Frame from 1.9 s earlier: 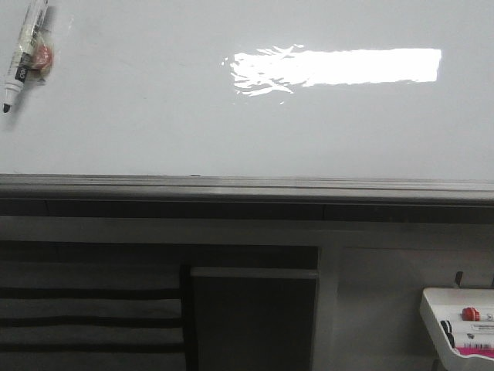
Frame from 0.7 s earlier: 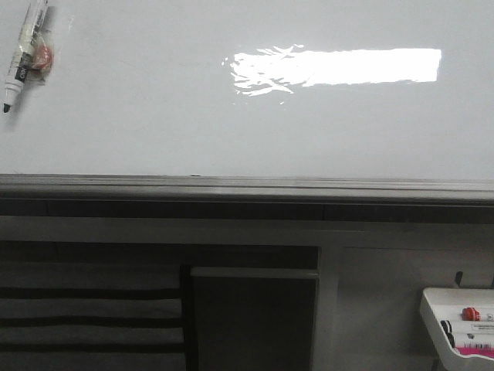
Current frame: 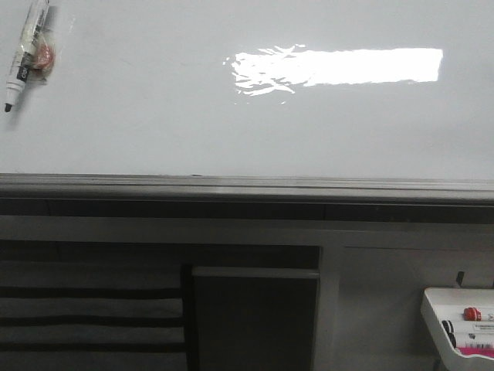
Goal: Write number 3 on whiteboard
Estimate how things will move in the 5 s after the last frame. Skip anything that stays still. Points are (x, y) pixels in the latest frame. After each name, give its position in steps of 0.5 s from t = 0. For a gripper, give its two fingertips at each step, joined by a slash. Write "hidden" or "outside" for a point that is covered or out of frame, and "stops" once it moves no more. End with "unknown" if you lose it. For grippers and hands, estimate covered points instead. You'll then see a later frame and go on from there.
black marker with taped red magnet: (29, 49) (29, 49) (29, 49) (29, 49) (29, 49) (29, 49) (29, 49) (29, 48) (34, 47) (74, 43) (132, 40)
left gripper: outside outside outside outside outside outside (24, 72)/(9, 52) (34, 84)/(31, 58) (32, 88)/(34, 60) (50, 85)/(54, 60) (92, 82)/(98, 60)

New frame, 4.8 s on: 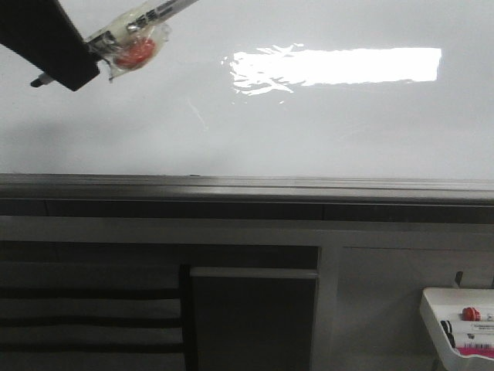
black marker with taped red magnet: (126, 39) (140, 41) (155, 43) (161, 44) (161, 43) (163, 41) hidden hidden (384, 10) (297, 18) (284, 48)
left gripper: (87, 80)/(93, 59) (100, 85)/(107, 61) (112, 89)/(122, 63) (117, 91)/(127, 63) (118, 91)/(128, 63) (125, 85)/(134, 49) outside outside outside outside outside
right gripper: outside outside (202, 43)/(218, 17) (201, 41)/(214, 18) (199, 38)/(210, 18) (200, 36)/(211, 17) outside outside (428, 0)/(443, 0) (324, 6)/(339, 7) (300, 31)/(320, 34)

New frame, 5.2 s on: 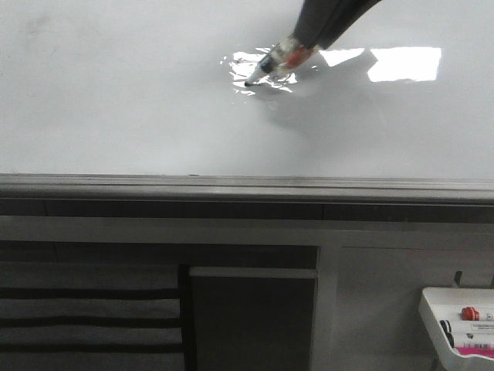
black marker with taped red magnet: (286, 57) (305, 93) (299, 52) (294, 11) (223, 10) (182, 20) (175, 25) (170, 25) (167, 23) (166, 23) (65, 11)
left gripper: outside outside outside outside outside (97, 37)/(102, 6) (124, 39)/(127, 9) (144, 56)/(142, 19) (145, 64)/(140, 27) (146, 63)/(142, 28) (85, 22)/(83, 6)
right gripper: (302, 41)/(322, 44) (320, 82)/(342, 83) outside outside (246, 2)/(252, 0) (232, 9)/(240, 0) (220, 16)/(229, 0) (217, 15)/(225, 0) (213, 12)/(222, 0) (213, 12)/(223, 0) outside

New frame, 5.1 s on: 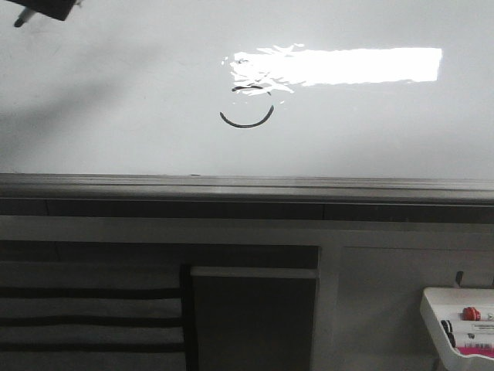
black marker with taped red magnet: (40, 8) (18, 43) (13, 45) stops
left gripper: (69, 12)/(68, 0) (19, 79)/(22, 43) (22, 76)/(22, 42) outside outside outside outside outside outside outside outside

